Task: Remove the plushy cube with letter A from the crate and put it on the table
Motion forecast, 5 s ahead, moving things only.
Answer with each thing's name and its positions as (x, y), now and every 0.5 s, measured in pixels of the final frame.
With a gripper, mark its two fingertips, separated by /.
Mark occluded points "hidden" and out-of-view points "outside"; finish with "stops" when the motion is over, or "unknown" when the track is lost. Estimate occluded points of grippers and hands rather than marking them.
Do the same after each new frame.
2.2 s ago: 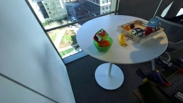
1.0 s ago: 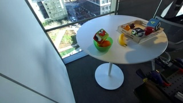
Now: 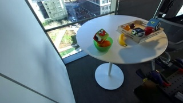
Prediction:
gripper: (165, 14)/(159, 18) (160, 18)/(153, 21) (158, 18)/(150, 22) (158, 19)/(150, 22) (154, 23)/(146, 26) (149, 25)/(140, 28) (145, 27)/(136, 30) (142, 29)/(134, 32) (142, 29)/(134, 32) (142, 30)/(134, 33) (141, 30)/(135, 33)

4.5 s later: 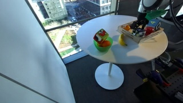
plush cube with letter A: (139, 33) (138, 33) (138, 32) (137, 27) (133, 23) (127, 23) (123, 28) (121, 33) (121, 32) (113, 35) (111, 36)
gripper: (142, 30)/(134, 33) (140, 30)/(136, 32) (139, 29)/(138, 30) (140, 24)/(139, 24) (135, 20)/(134, 20) (128, 19)/(127, 20) (123, 25)/(122, 26) (124, 28)/(119, 31) (125, 26)/(118, 31) (125, 26)/(118, 30) (127, 25)/(119, 29)

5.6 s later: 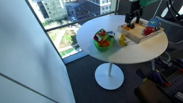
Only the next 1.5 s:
gripper: (137, 23)/(129, 27) (147, 19)/(138, 24) (153, 15)/(144, 19) (157, 11)/(147, 16)

